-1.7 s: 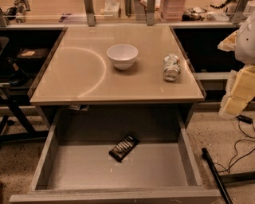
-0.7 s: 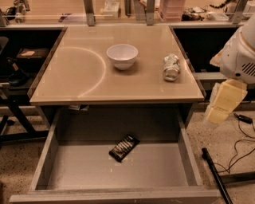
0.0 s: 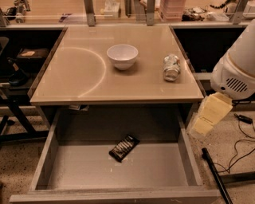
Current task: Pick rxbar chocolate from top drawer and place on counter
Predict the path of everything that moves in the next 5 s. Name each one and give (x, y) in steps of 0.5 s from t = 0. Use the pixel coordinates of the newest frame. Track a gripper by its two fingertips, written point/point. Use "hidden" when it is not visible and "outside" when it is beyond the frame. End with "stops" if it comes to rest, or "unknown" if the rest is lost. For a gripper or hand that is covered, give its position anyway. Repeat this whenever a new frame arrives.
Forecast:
robot gripper with yellow fingers: (194, 135)/(211, 80) (181, 144)/(204, 92) (164, 151)/(190, 102) (150, 155)/(178, 109) (149, 157)/(177, 111) (130, 166)/(155, 126) (125, 169)/(149, 129) (119, 170)/(143, 132) (110, 170)/(135, 136) (110, 170)/(135, 136) (112, 166)/(138, 134)

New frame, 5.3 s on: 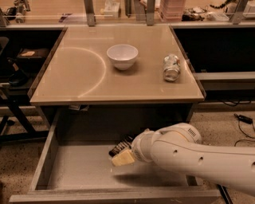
robot gripper with yellow fingers: (114, 163)/(141, 132) (112, 162)/(140, 131) (112, 161)/(139, 130) (112, 160)/(140, 129) (113, 159)/(141, 128) (112, 161)/(140, 130) (111, 162)/(138, 130) (109, 163)/(135, 131) (106, 165)/(133, 133) (105, 165)/(132, 134) (105, 166)/(131, 135)

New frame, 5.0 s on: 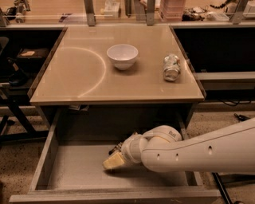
black rxbar chocolate bar: (124, 148) (124, 148) (123, 149) (123, 149) (123, 149) (122, 149) (121, 149) (119, 147) (118, 144) (119, 140) (126, 133)
robot gripper with yellow fingers: (105, 166)/(131, 135) (108, 162)/(128, 139) (110, 157)/(125, 143) (112, 155)/(122, 146) (112, 154)/(122, 146) (111, 154)/(121, 146) (110, 154)/(120, 146) (108, 152)/(118, 144) (114, 142)/(121, 136) (123, 131)/(125, 127) (127, 124)/(130, 120)

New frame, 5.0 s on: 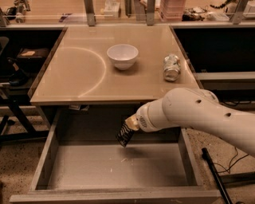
black rxbar chocolate bar: (126, 133) (125, 130) (124, 127) (119, 117) (116, 112) (113, 108) (108, 100) (104, 91) (97, 85) (88, 81) (78, 77)
robot gripper with yellow fingers: (127, 124)/(130, 120) (126, 121)/(129, 117) (125, 118)/(128, 114) (122, 106)/(124, 103) (119, 100)/(121, 96) (115, 96)/(118, 93) (109, 87)/(112, 83) (105, 78)/(108, 74) (97, 72)/(100, 69) (88, 67)/(91, 64) (78, 63)/(81, 60)

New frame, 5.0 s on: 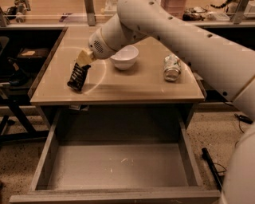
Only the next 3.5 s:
robot gripper with yellow fingers: (78, 63)/(81, 60) (75, 65)/(78, 62) (74, 65)/(77, 63) (71, 67)/(79, 60) (65, 71)/(83, 54) (58, 66)/(83, 42) (51, 45)/(76, 17) (51, 23)/(74, 1)

